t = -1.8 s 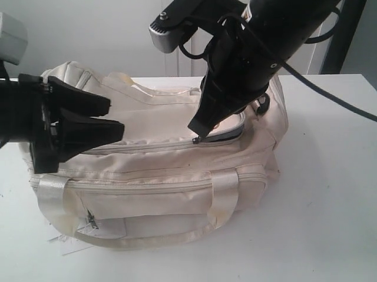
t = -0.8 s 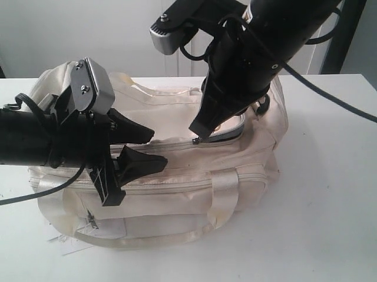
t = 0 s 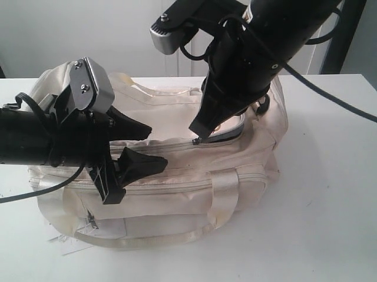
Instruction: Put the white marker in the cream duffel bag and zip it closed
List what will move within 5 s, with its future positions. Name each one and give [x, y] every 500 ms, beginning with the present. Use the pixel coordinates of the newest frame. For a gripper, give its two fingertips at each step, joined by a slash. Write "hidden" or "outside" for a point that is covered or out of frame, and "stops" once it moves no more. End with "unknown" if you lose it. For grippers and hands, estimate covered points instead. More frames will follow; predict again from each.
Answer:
left gripper: [167, 163]/[151, 130] [160, 155]/[157, 149] [159, 153]/[156, 146] [158, 150]/[156, 144] [158, 150]/[156, 144] [158, 150]/[156, 144] [158, 150]/[156, 144] [159, 150]/[157, 145] [172, 145]/[164, 134] [201, 131]/[179, 107] [236, 130]/[212, 102]
right gripper: [204, 136]/[200, 133] [204, 136]/[200, 133] [209, 136]/[204, 132] [220, 135]/[214, 130] [231, 131]/[225, 126] [239, 127]/[233, 122] [250, 116]/[244, 111] [251, 109]/[246, 105] [249, 107]/[244, 104] [246, 111]/[240, 107] [245, 111]/[239, 107]

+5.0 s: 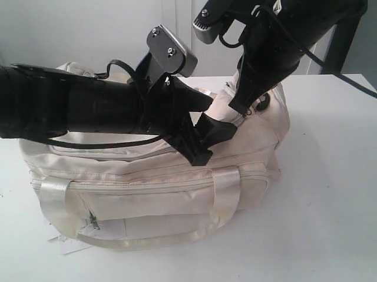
left gripper: [236, 130]/[212, 102] [230, 130]/[221, 119] [229, 130]/[223, 122] [230, 129]/[223, 122] [230, 125]/[224, 118] [232, 122]/[226, 115] [234, 122]/[227, 115] stops
right gripper: [245, 111]/[239, 107] [244, 109]/[238, 105] [242, 104]/[236, 100] [237, 100]/[232, 97] [238, 91]/[232, 87] [236, 88]/[230, 84] [229, 90]/[223, 87] [224, 86]/[218, 83] [223, 80]/[217, 76] [219, 82]/[213, 78] [215, 80]/[209, 76]

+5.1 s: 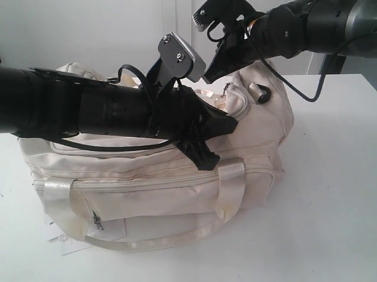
left gripper: [237, 124]/[229, 116] [239, 129]/[222, 109] [235, 111]/[199, 83] [179, 97]/[157, 64] [115, 72]/[98, 40] [56, 63]/[37, 39] [20, 102]/[10, 87] outside outside outside outside
right gripper: [214, 80]/[209, 76] [213, 74]/[208, 69] [247, 79]/[221, 74] [263, 73]/[236, 69] [296, 66]/[268, 61] [334, 66]/[305, 56] [339, 76]/[310, 67] [351, 85]/[328, 76] [369, 94]/[355, 84] outside outside

